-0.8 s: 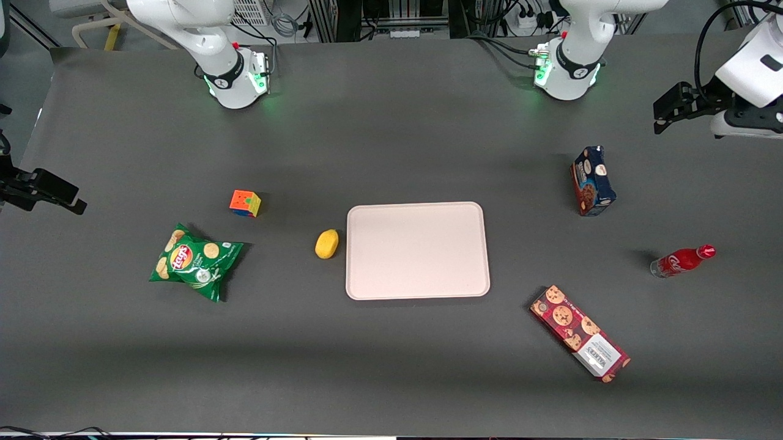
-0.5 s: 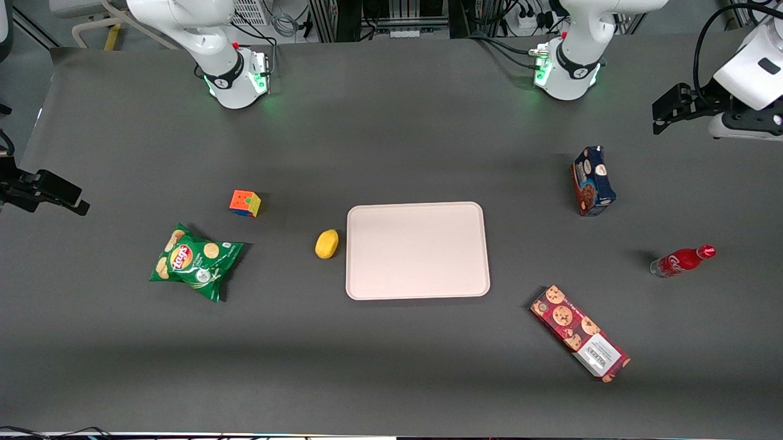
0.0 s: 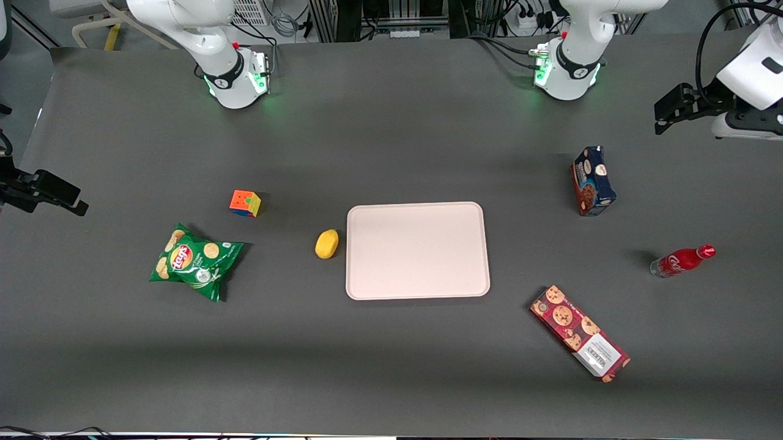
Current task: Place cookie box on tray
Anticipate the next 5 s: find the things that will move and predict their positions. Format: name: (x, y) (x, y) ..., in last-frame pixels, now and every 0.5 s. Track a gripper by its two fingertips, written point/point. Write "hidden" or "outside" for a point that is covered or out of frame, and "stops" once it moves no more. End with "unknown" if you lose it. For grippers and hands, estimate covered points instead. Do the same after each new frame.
blue cookie box: (592, 181) (592, 181) (592, 181) (592, 181) (593, 181) (605, 182) (629, 174) (571, 177) (494, 229) hidden (475, 241)
right gripper: (658, 132)/(657, 116) (668, 106)/(668, 90) (662, 102)/(661, 87) (601, 173)/(595, 161) (598, 180)/(588, 163) (609, 179)/(598, 164) (635, 169)/(623, 151) (574, 168)/(567, 153) (481, 234)/(498, 231) (470, 241)/(488, 238) (504, 224)/(524, 219)

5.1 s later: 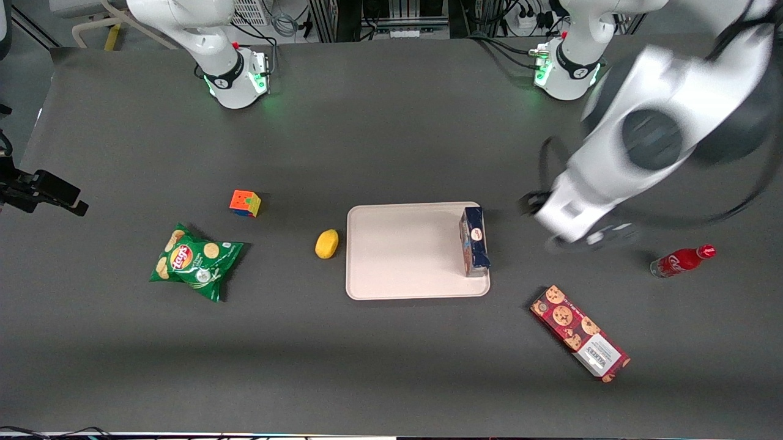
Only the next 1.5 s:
right gripper: (526, 210)/(543, 205) (679, 94)/(678, 77) (659, 108)/(657, 90) (666, 114)/(664, 97)

